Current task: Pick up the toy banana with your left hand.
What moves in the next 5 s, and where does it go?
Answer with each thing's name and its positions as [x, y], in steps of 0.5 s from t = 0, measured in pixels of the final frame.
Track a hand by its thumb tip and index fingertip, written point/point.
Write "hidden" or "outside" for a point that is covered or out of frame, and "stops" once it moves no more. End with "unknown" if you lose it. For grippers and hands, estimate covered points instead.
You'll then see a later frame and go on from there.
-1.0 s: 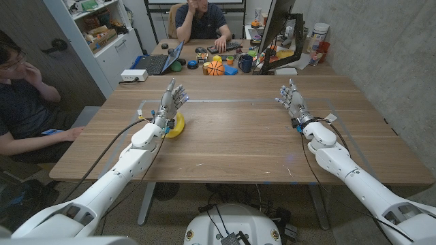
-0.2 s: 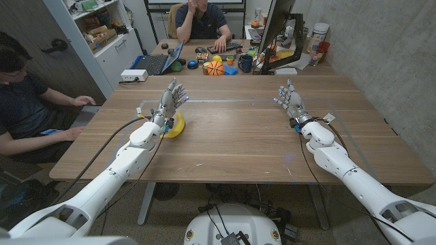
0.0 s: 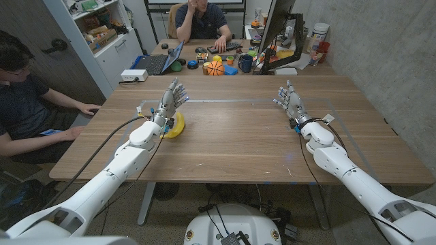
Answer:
left robot hand: [176, 78]/[182, 84] [180, 78]/[181, 83] [181, 80]/[178, 84] [180, 84]/[170, 86] [178, 89]/[164, 90] [174, 96]/[162, 97] [175, 101]/[163, 101] [175, 108]/[164, 107] [177, 114]/[167, 113] [180, 118]/[169, 115] [184, 120]/[172, 117]

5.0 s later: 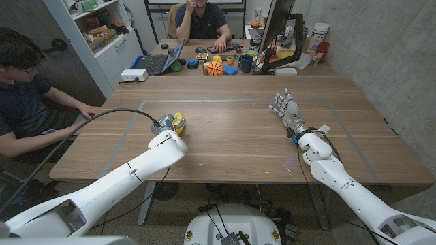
yellow toy banana: [177, 127] [177, 127] [178, 126] [178, 126] [178, 125] [177, 122] [176, 114] [175, 102] [174, 89] [175, 75] [175, 64]
left robot hand: [184, 120]/[172, 117] [185, 118]/[175, 116] [183, 122]/[174, 120] [183, 124]/[175, 123] [182, 125]/[175, 124] [182, 122]/[174, 122] [181, 116]/[173, 114] [180, 105]/[172, 102] [179, 94]/[171, 90] [178, 82]/[170, 78] [178, 71]/[170, 67]

